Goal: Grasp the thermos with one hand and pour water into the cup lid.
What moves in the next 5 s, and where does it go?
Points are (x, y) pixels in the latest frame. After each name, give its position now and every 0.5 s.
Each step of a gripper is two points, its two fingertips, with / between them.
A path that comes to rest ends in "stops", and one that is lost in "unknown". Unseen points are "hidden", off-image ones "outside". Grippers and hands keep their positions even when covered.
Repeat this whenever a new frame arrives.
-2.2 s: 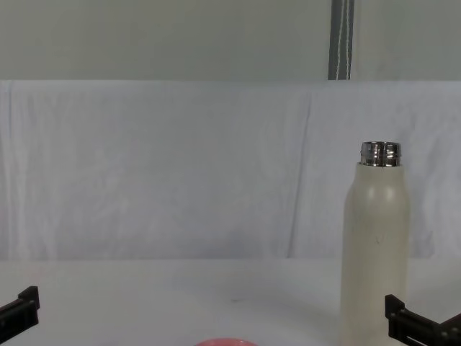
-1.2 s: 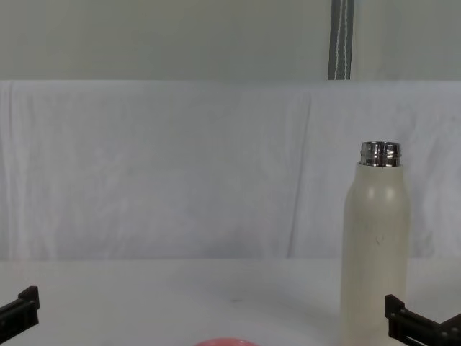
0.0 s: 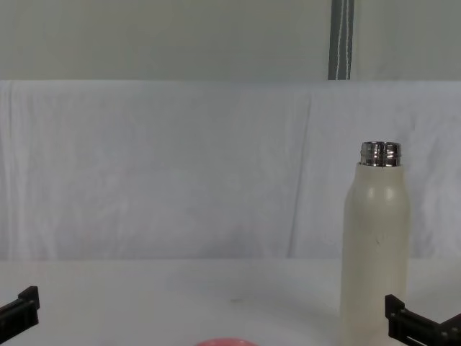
robot's right gripper: (387, 295)/outside (387, 295)/outside (387, 295)/outside (387, 295)/outside (390, 288)/outside (395, 264)/outside (382, 249)/(446, 242) (370, 244)/(429, 236) (362, 253)/(419, 247) (359, 263)/(417, 259) (358, 266)/(415, 262)

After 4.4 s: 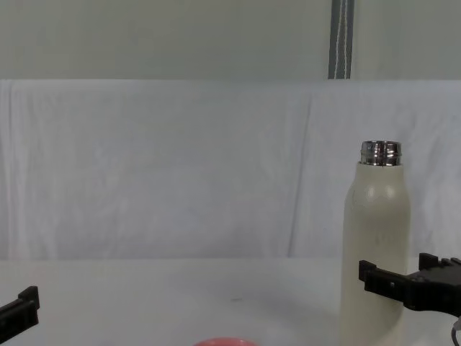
robot's right gripper: (360, 262)/(417, 258) (359, 266)/(416, 263) (357, 264)/(414, 261) (349, 263)/(405, 260) (346, 267)/(400, 264) (345, 273)/(399, 270) (344, 273)/(397, 272) (341, 270)/(394, 269) (334, 269)/(386, 267) (333, 262)/(385, 261) (333, 264)/(385, 263)

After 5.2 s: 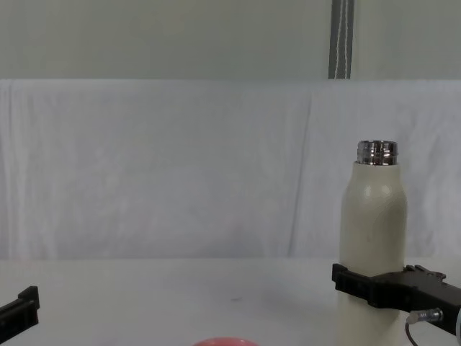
cream thermos bottle: (372, 252) (373, 252) (373, 252) (373, 245) (377, 227) (386, 215) (395, 212) (402, 212) (411, 216) (419, 221) (421, 227)
robot's right gripper: (333, 265)/(385, 263) (334, 264)/(384, 263) (334, 264)/(384, 263) (334, 264)/(384, 262) (338, 241)/(389, 232) (348, 238)/(400, 222) (360, 238)/(413, 219) (365, 239)/(420, 219) (373, 243)/(428, 223) (382, 251)/(439, 226) (392, 259)/(448, 225)

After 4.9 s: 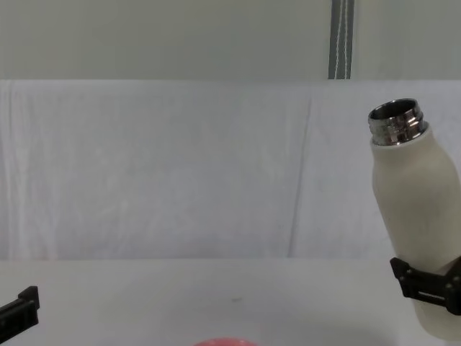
cream thermos bottle: (425, 226) (406, 231) (385, 238) (374, 246) (367, 255) (360, 265) (356, 265) (353, 264) (347, 277) (344, 282) (344, 284)
robot's right gripper: (392, 258)/(449, 226) (385, 268)/(439, 225) (372, 285)/(420, 231) (371, 290)/(414, 231) (371, 294)/(410, 231) (369, 303)/(403, 237) (368, 302)/(400, 235) (365, 296)/(396, 227) (361, 305)/(387, 234) (359, 306)/(381, 235) (359, 305)/(381, 233)

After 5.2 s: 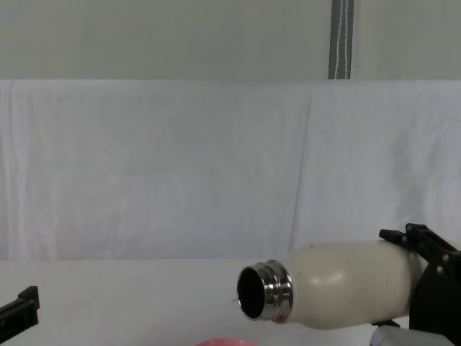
cream thermos bottle: (344, 285) (343, 283) (342, 281) (341, 279) (340, 277) (340, 275) (339, 272) (340, 276) stops
robot's right gripper: (360, 305)/(381, 233) (359, 302)/(379, 230) (357, 298)/(377, 226) (357, 297)/(376, 226) (357, 296)/(375, 224) (354, 291)/(372, 219) (352, 289)/(369, 217) (353, 292)/(369, 220) (356, 293)/(372, 221) (356, 292)/(371, 220) (353, 291)/(368, 219)

